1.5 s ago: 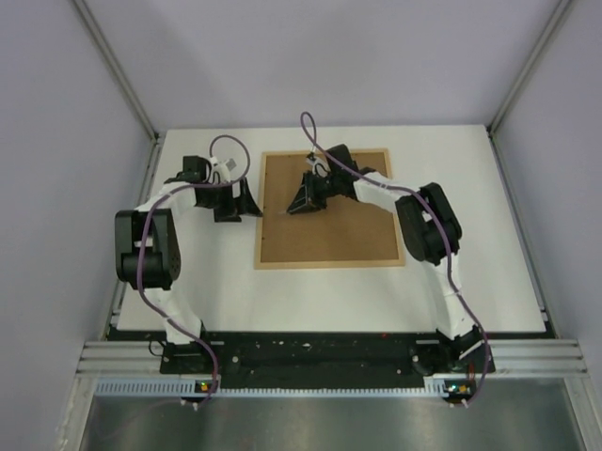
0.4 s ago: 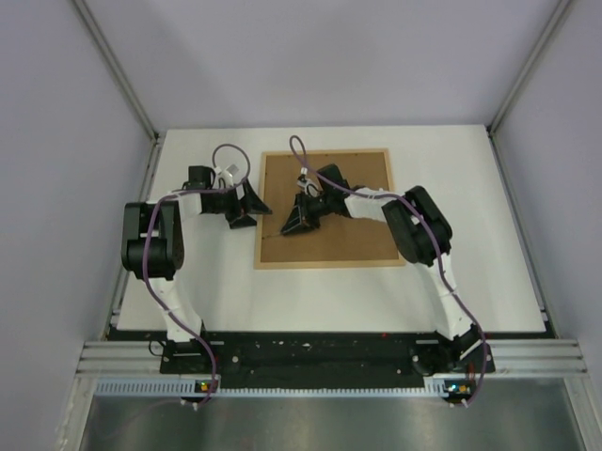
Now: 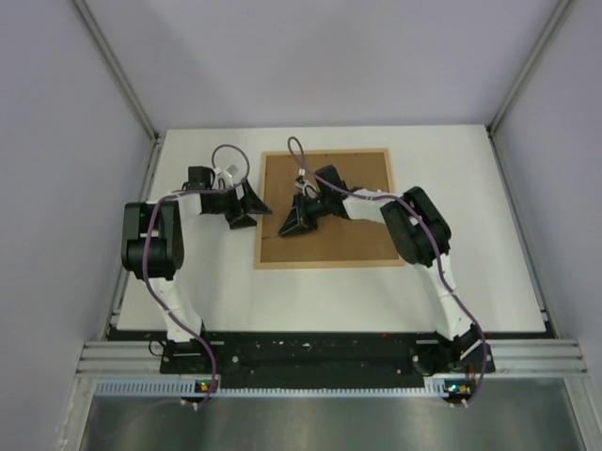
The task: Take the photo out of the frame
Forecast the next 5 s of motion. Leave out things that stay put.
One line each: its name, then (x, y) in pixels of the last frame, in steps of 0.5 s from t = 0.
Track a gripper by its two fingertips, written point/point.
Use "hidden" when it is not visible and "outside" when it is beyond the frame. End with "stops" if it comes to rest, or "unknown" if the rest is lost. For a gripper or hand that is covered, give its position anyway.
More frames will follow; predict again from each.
robot's left gripper: (258, 223)/(271, 211) (258, 223)/(271, 211) (258, 223)/(271, 211) (258, 223)/(271, 211) (258, 223)/(271, 211) (258, 223)/(271, 211) (259, 223)/(272, 211) (259, 223)/(269, 215) (259, 225)/(263, 222) stops

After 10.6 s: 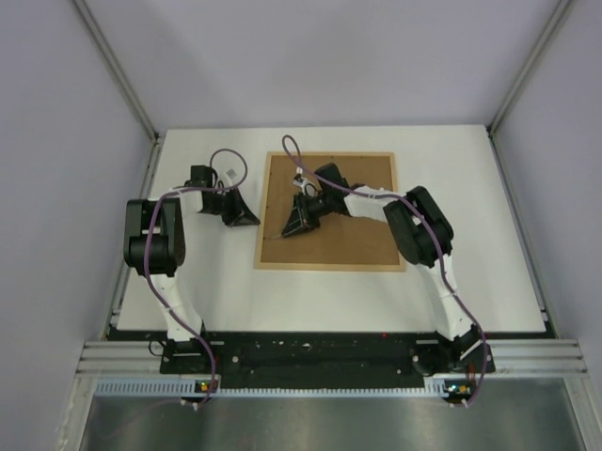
wooden picture frame: (330, 210) (330, 210) (330, 211) (328, 217) (327, 222) (327, 222) (327, 222) (327, 222) (328, 222) (330, 222) (333, 223)
small thin screwdriver: (285, 234) (283, 233) (280, 231) (271, 226) (272, 219) (316, 204) (329, 212) (331, 227) (331, 229) stops
robot's left gripper: (260, 222)/(260, 222) (260, 222)/(260, 222) (259, 221)/(259, 221) (254, 217)/(254, 217) (254, 217)/(254, 217) (240, 221)/(254, 216) (244, 229)/(261, 230) (245, 231)/(258, 233) (249, 233)/(256, 234) (250, 233)/(254, 234) (254, 235)/(258, 235)
robot's right gripper: (282, 235)/(283, 236) (280, 234)/(281, 235) (278, 233)/(279, 233) (265, 227)/(267, 228) (258, 228)/(260, 227) (310, 194)/(311, 193) (330, 229)/(332, 229) stops

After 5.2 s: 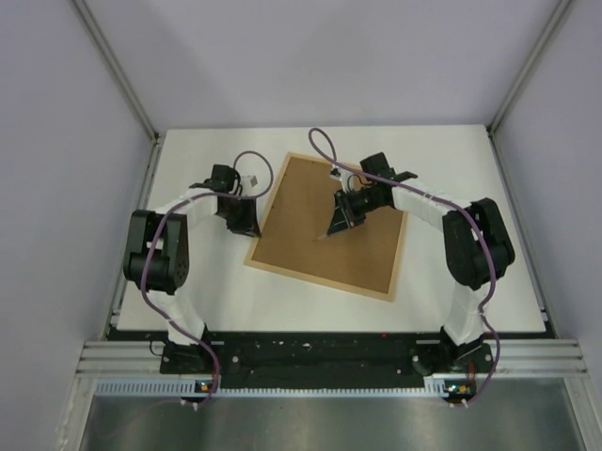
wooden picture frame: (335, 223) (343, 224) (345, 224) (345, 224) (347, 224) (356, 225) (367, 226) stops
small thin screwdriver: (330, 233) (332, 235) (340, 220) (344, 210) (342, 209) (338, 209) (333, 209) (332, 209) (329, 213) (326, 214) (323, 215)
robot's left gripper: (257, 235)/(260, 235) (266, 238)/(266, 238) (269, 240)/(273, 237) (263, 235)/(269, 232) (263, 241)/(270, 238) (285, 252)/(292, 249) (288, 229)/(301, 226) (295, 223)/(303, 219) (296, 222)/(299, 221) stops
robot's right gripper: (328, 233)/(329, 233) (330, 235)/(332, 234) (340, 223)/(341, 222) (341, 209)/(343, 209) (339, 211)/(340, 211) (336, 212)/(337, 212) (330, 209)/(331, 209) (329, 210)/(330, 211) (325, 214)/(326, 215) (322, 216)/(323, 217) (319, 216)/(320, 218)

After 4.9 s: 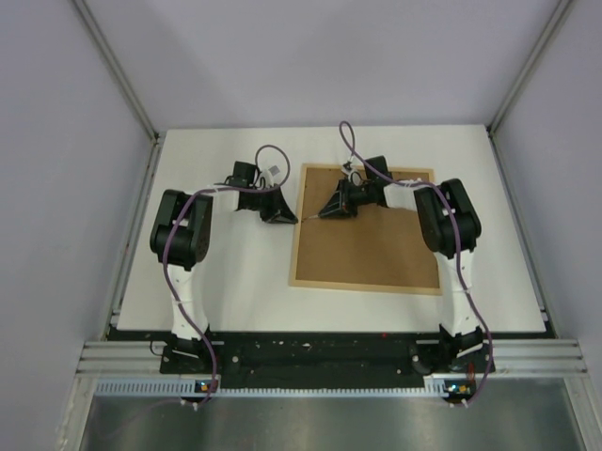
small thin screwdriver: (323, 215) (324, 216) (324, 217) (323, 217) (322, 217) (324, 214) (327, 211) (329, 208) (340, 225) stops
robot's right gripper: (319, 216)/(320, 218) (320, 217)/(321, 219) (320, 218)/(322, 220) (320, 218)/(321, 220) (318, 219)/(319, 220) (315, 216)/(317, 217) (307, 213)/(310, 213) (325, 208)/(327, 209) (339, 228)/(341, 229) stops

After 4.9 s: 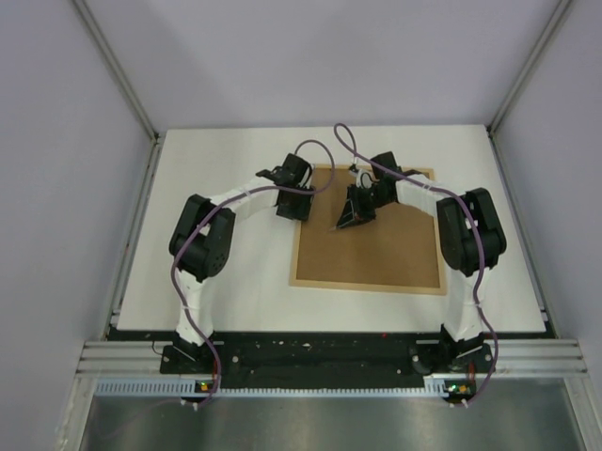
wooden picture frame: (368, 226) (368, 226) (367, 226) (366, 226) (366, 226) (366, 226) (366, 226) (367, 227) (372, 231) (383, 232) (385, 235)
small thin screwdriver: (340, 225) (340, 225) (340, 225) (339, 225) (340, 224) (342, 221) (352, 215) (354, 189) (350, 171) (350, 176) (342, 187)
robot's left gripper: (293, 219)/(306, 222) (297, 221)/(303, 222) (296, 220)/(302, 221) (294, 221)/(298, 220) (293, 221)/(296, 219) (287, 196)/(295, 195) (294, 201)/(301, 200) (297, 210)/(301, 209) (301, 218)/(305, 218) (310, 227)/(314, 227) (291, 221)/(296, 220)
robot's right gripper: (339, 226)/(341, 226) (339, 226)/(341, 226) (339, 226)/(341, 226) (337, 226)/(339, 227) (337, 227)/(338, 227) (340, 222)/(342, 222) (351, 215)/(353, 215) (353, 190)/(355, 191) (349, 172)/(351, 172) (347, 177)/(349, 177) (338, 189)/(339, 190)

